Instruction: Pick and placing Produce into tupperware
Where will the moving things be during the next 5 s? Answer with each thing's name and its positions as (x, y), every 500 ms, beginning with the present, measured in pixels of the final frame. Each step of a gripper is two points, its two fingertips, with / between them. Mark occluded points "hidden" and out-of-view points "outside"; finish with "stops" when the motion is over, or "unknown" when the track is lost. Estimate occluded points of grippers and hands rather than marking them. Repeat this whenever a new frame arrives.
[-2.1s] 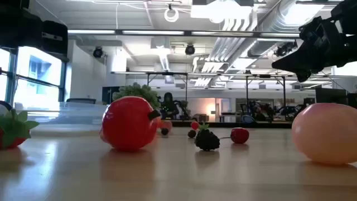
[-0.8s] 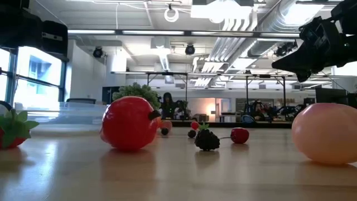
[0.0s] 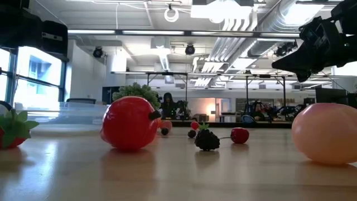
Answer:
robot's left gripper: (33, 25)/(24, 22) (33, 25)/(24, 22) (32, 25)/(24, 22) (32, 25)/(24, 22) outside outside outside (94, 20)/(93, 18) (100, 69)/(101, 69) (90, 115)/(91, 115) (97, 126)/(97, 125)
robot's right gripper: (272, 66)/(272, 66) (272, 66)/(272, 66) (272, 66)/(272, 66) (272, 66)/(272, 66) (270, 49)/(270, 49) (282, 2)/(282, 2) outside (231, 52)/(231, 52) (231, 55)/(231, 55) (234, 54)/(234, 54) (234, 54)/(234, 54)

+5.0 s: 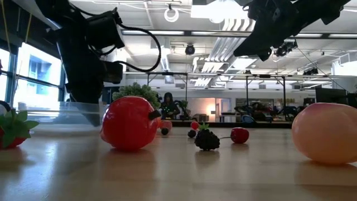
clear plastic tupperware: (65, 117) (82, 117) (110, 117) (140, 119) (157, 120) (158, 120) (160, 121) (160, 121) (162, 121) (166, 121) (166, 121)
small blackberry: (192, 134) (192, 134) (192, 134) (192, 134) hidden hidden hidden hidden hidden (218, 133) (219, 134)
robot's left gripper: (97, 126)/(97, 125) (111, 124)/(111, 122) (141, 127)/(140, 125) (172, 126)/(172, 124) (194, 119)/(194, 118) (158, 135)/(158, 134) (179, 128)/(179, 127) (196, 116)/(196, 115) (194, 116)/(195, 115) (194, 81)/(194, 78) (160, 27)/(160, 26)

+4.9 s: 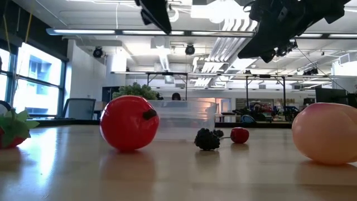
robot's left gripper: (167, 32)/(167, 30) (141, 32)/(141, 31) (109, 63)/(109, 62) (59, 52)/(56, 50) (46, 48)/(42, 46) (46, 49)/(42, 46) (28, 46)/(22, 43) outside outside outside outside
robot's right gripper: (239, 57)/(239, 57) (240, 59)/(240, 59) (242, 61)/(242, 61) (239, 53)/(239, 53) (254, 31)/(254, 31) (275, 18)/(275, 18) (277, 22)/(277, 22) stops

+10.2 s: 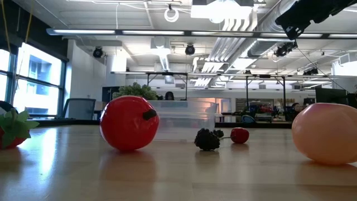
green avocado: hidden (51, 2) (124, 33) (160, 72) (158, 104) (155, 107) (149, 113) (147, 115) stops
robot's left gripper: outside (89, 16)/outside (168, 32)/(160, 23) (173, 88)/(168, 84) (167, 118)/(161, 121) (165, 118)/(160, 121) (164, 118)/(159, 122) (168, 100)/(163, 100) (119, 2)/outside (32, 7)/outside (41, 43)/outside

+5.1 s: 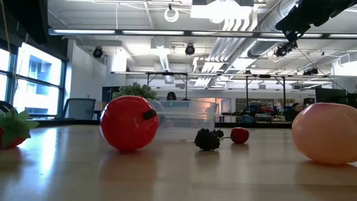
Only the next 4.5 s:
robot's left gripper: (43, 41)/outside (66, 8)/outside (56, 31)/outside (58, 85)/(10, 65) (43, 109)/outside (43, 131)/outside (44, 137)/outside (30, 140)/outside (23, 139)/outside (24, 139)/outside

